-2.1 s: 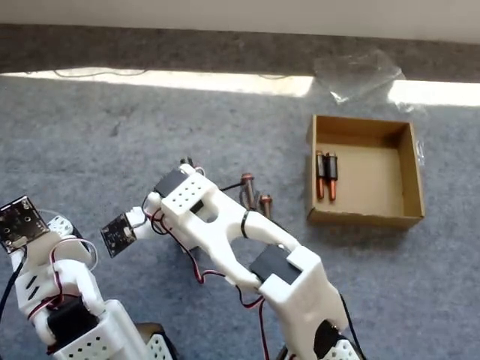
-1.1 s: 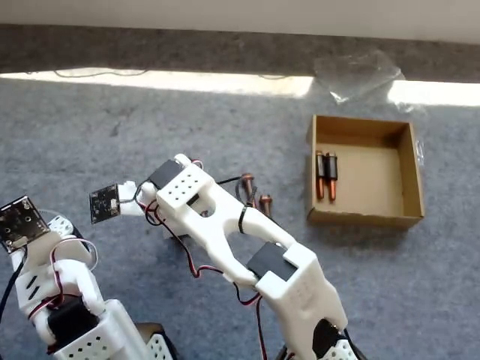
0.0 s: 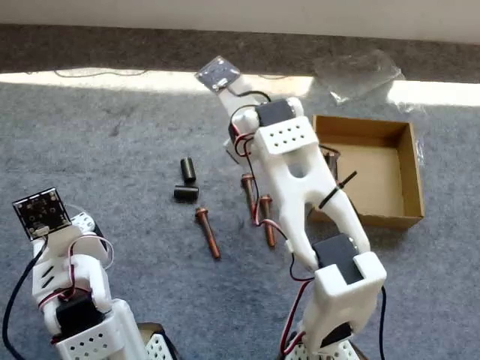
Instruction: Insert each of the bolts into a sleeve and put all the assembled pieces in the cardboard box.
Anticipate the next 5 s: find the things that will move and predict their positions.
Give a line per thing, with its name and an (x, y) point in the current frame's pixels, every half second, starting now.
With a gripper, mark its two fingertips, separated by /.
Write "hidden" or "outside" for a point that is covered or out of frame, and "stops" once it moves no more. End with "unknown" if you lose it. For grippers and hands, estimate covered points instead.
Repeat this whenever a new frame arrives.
black sleeve: hidden (275, 169) (280, 168) (279, 166) (284, 160) (291, 147) (300, 122) (314, 134) (324, 150) (318, 179) (312, 204)
left gripper: (83, 230)/(89, 228) (83, 231)/(89, 229) (83, 231)/(89, 229) (83, 231)/(89, 229) (86, 231)/(92, 228) (93, 231)/(99, 229) (112, 232)/(118, 232) (123, 234)/(129, 234) (133, 236)/(139, 237) (140, 239)/(146, 240) (150, 239)/(156, 241)
right gripper: (263, 170)/(274, 160) (268, 172)/(281, 166) (273, 171)/(287, 166) (273, 168)/(286, 164) (278, 161)/(291, 157) (284, 148)/(298, 145) (292, 123)/(308, 120) (305, 137)/(324, 133) (314, 154)/(335, 149) (308, 182)/(329, 177) (302, 206)/(322, 202)

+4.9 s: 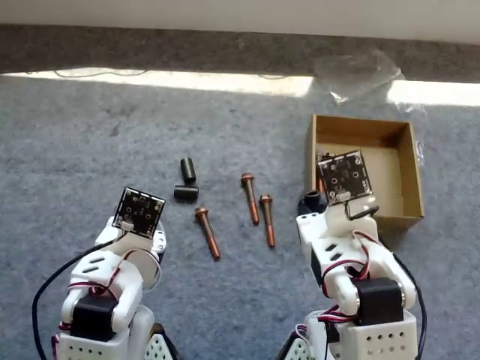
black sleeve: (313, 202) (308, 211) (308, 214) (308, 214) (312, 214) (316, 214) stops
left gripper: (145, 241)/(151, 242) (167, 232)/(173, 234) (177, 223)/(185, 223) (190, 218)/(205, 215) (192, 219)/(210, 215) (194, 220)/(214, 215) (195, 222)/(214, 216) (197, 223)/(213, 218) (200, 222)/(213, 219) stops
right gripper: (303, 204)/(323, 200) (299, 214)/(318, 210) (299, 216)/(318, 212) (299, 216)/(318, 212) (302, 215)/(322, 212) (305, 214)/(326, 211) stops

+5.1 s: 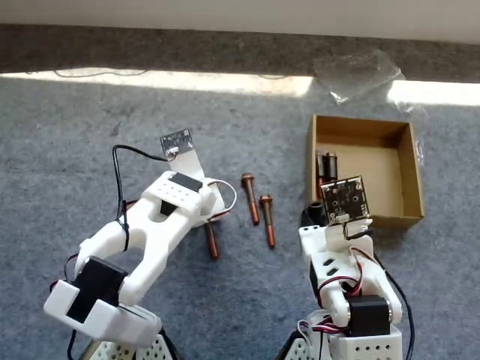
black sleeve: (317, 213) (317, 213) (317, 213) (317, 213) (306, 216) (296, 216) (273, 213) (250, 210) (240, 204) (231, 198) (230, 189)
copper bolt: (210, 232) (210, 232) (209, 234) (199, 234) (196, 231) hidden hidden hidden hidden (158, 141) (183, 145)
left gripper: (202, 222)/(212, 219) (201, 222)/(211, 219) (200, 223)/(210, 220) (198, 219)/(208, 222) (200, 217)/(209, 223) (190, 205)/(198, 212) (171, 190)/(180, 195) (154, 173)/(165, 177) (151, 150)/(165, 153) (152, 131)/(168, 132) (168, 133)/(185, 130)
right gripper: (306, 214)/(326, 211) (306, 214)/(326, 211) (306, 214)/(326, 211) (306, 214)/(326, 211) (296, 217)/(315, 213) (286, 216)/(306, 213) (263, 214)/(282, 209) (239, 211)/(258, 204) (229, 205)/(248, 197) (220, 197)/(240, 188) (219, 186)/(239, 178)

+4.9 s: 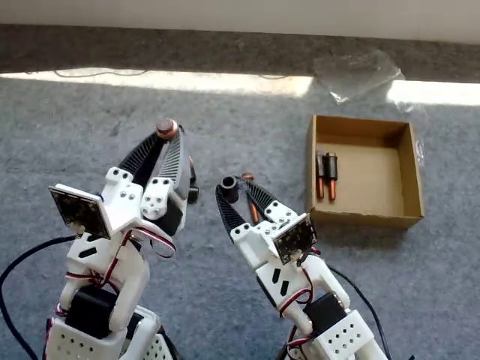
copper bolt: (177, 143) (205, 153) (211, 159) (216, 165) (220, 170) (222, 175) (225, 179) (226, 181) (227, 183) (228, 186) (229, 190)
left gripper: (162, 131)/(179, 128) (191, 140)/(209, 139) (198, 144)/(216, 143) (205, 148)/(224, 147) (211, 152)/(230, 152) (213, 157)/(230, 156) (214, 161)/(230, 160) (214, 165)/(231, 164) (214, 169)/(231, 168) (213, 169)/(235, 170) (210, 168)/(239, 172)

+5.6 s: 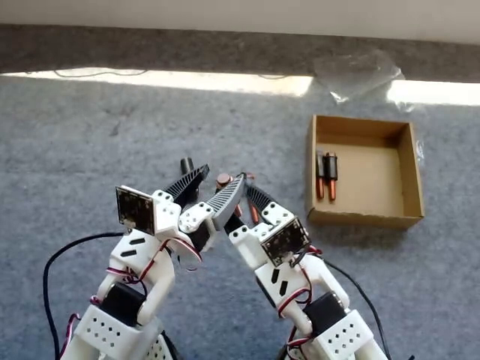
black sleeve: (229, 194) (229, 194) (229, 194) (229, 194) (238, 206) (286, 194) (330, 172) (357, 154) hidden hidden hidden
copper bolt: (230, 193) (230, 193) (230, 193) (230, 193) (240, 208) (288, 198) (330, 179) (354, 167) (350, 178) (348, 180) (345, 180)
left gripper: (207, 166)/(245, 174) (207, 164)/(244, 172) (204, 156)/(242, 164) (141, 141)/(157, 140) (121, 145)/(127, 144) (136, 159)/(141, 159) (144, 166)/(149, 166) stops
right gripper: (217, 191)/(238, 184) (217, 191)/(238, 184) (217, 191)/(238, 184) (217, 191)/(238, 184) (226, 203)/(246, 196) (274, 190)/(295, 185) (319, 171)/(339, 169) (347, 159)/(364, 159) (343, 172)/(359, 172) (341, 174)/(357, 173) (336, 173)/(353, 171)

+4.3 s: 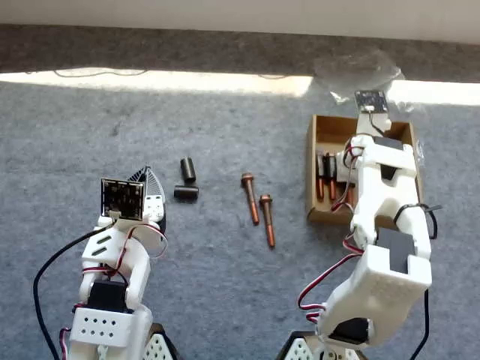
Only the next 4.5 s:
left gripper: (145, 167)/(149, 167) (145, 169)/(150, 169) (145, 169)/(150, 169) (140, 169)/(145, 169) (119, 171)/(124, 170) (99, 173)/(103, 171) (84, 176)/(89, 175) (82, 177)/(87, 175) (75, 179)/(79, 178) (75, 179)/(79, 178)
right gripper: (343, 174)/(359, 173) (337, 174)/(354, 173) (335, 172)/(353, 169) (329, 153)/(347, 150) (268, 158)/(284, 150) (215, 162)/(230, 150) (199, 167)/(213, 154) (193, 179)/(204, 164) (190, 190)/(193, 170) (188, 198)/(187, 179)

